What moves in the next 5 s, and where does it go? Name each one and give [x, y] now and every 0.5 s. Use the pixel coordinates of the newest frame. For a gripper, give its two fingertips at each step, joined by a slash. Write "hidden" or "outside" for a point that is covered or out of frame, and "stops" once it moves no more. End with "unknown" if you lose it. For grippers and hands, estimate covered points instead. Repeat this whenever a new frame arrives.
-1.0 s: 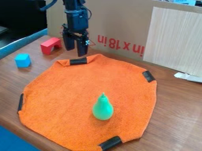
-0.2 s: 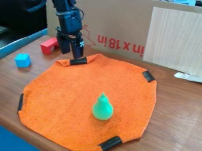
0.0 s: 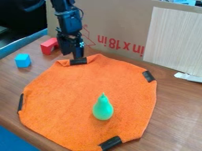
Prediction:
green toy pear: [103, 108] [103, 108] [103, 108] [103, 108] [103, 108] [103, 108] [103, 107] [121, 95] [125, 76] [122, 56] [101, 36]
black robot gripper: [67, 54]/[79, 59] [81, 56]/[93, 63] [93, 70]/[107, 79] [96, 86]/[108, 97] [95, 90]/[107, 103] [95, 96]/[105, 106] [98, 99]/[104, 105] [117, 86]/[123, 92] [121, 68]/[127, 73] [117, 49]/[124, 52] [94, 29]/[102, 31]

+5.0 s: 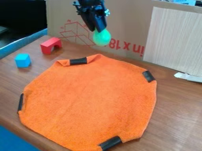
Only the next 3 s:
green toy pear: [101, 36] [85, 34] [80, 40] [76, 45] [76, 47] [77, 49] [77, 49]
black robot gripper: [94, 29]/[102, 31] [78, 29]/[84, 30] [74, 35]/[80, 36] [70, 40]/[76, 41] [69, 42]/[77, 44] [68, 44]/[79, 46] [68, 46]/[80, 48]

